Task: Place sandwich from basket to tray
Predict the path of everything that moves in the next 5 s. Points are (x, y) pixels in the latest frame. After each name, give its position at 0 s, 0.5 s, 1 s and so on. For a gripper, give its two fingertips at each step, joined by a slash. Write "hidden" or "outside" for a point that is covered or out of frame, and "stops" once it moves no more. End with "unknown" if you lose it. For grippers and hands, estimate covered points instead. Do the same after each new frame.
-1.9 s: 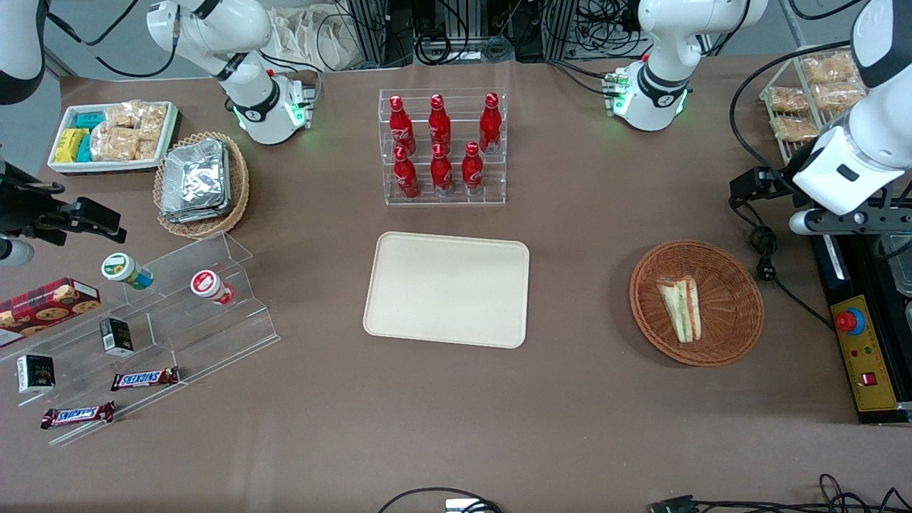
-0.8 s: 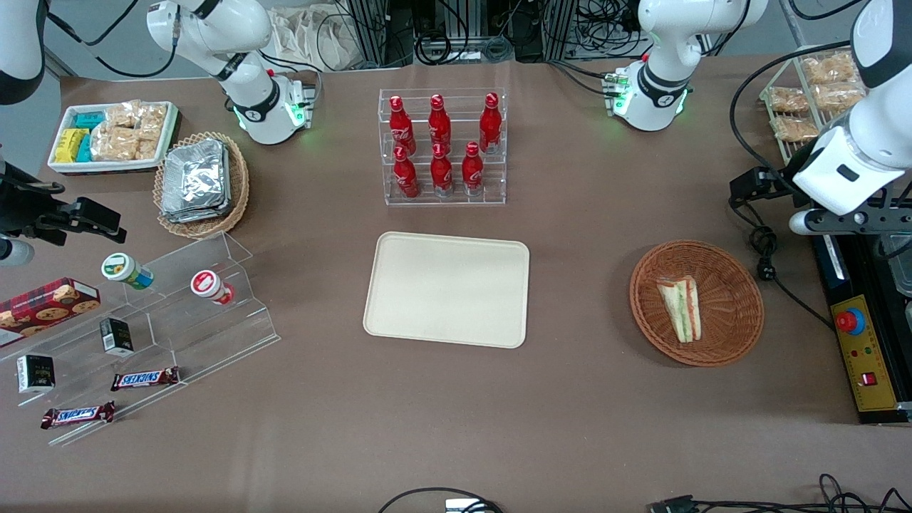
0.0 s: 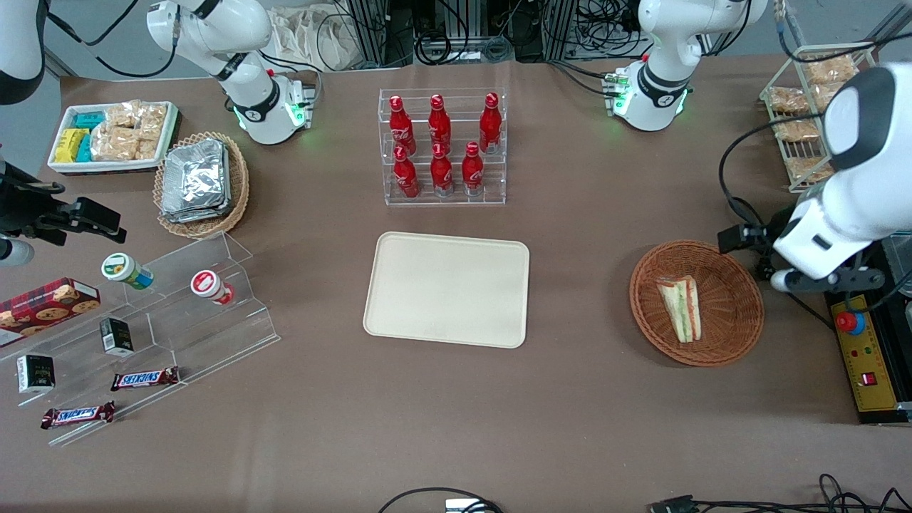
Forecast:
wrapped triangular sandwich: (681, 306) (681, 306) (681, 306) (681, 306) (681, 306) (681, 306) (683, 304) (682, 292) (638, 271) (568, 265) (532, 274)
gripper: (723, 248)/(775, 246) (704, 276)/(751, 275) (680, 301)/(722, 296) (668, 312)/(707, 306) (663, 309)/(701, 301) (659, 301)/(693, 294) (669, 298)/(685, 295) (680, 286)/(694, 283) (627, 267)/(642, 264) (557, 251)/(570, 250) (521, 257)/(535, 258)

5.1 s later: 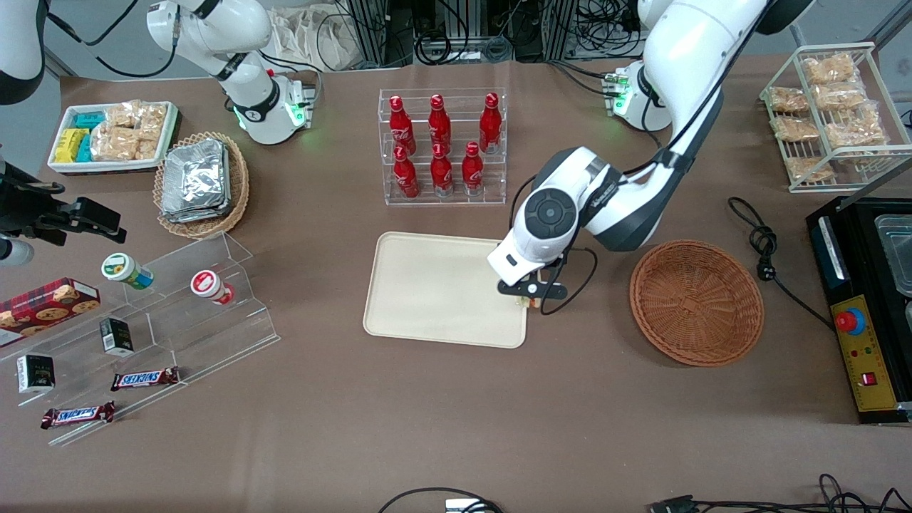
wrapped triangular sandwich: (524, 276) (519, 286) (511, 292) (506, 290) stops
gripper: (521, 262)/(535, 264) (519, 275)/(533, 277) (507, 280)/(521, 282) (497, 275)/(512, 277) (487, 273)/(521, 279) (506, 280)/(547, 285) (617, 251)/(670, 261) (711, 209)/(771, 215) (711, 198)/(770, 203) (709, 190)/(769, 194) (715, 188)/(774, 191)

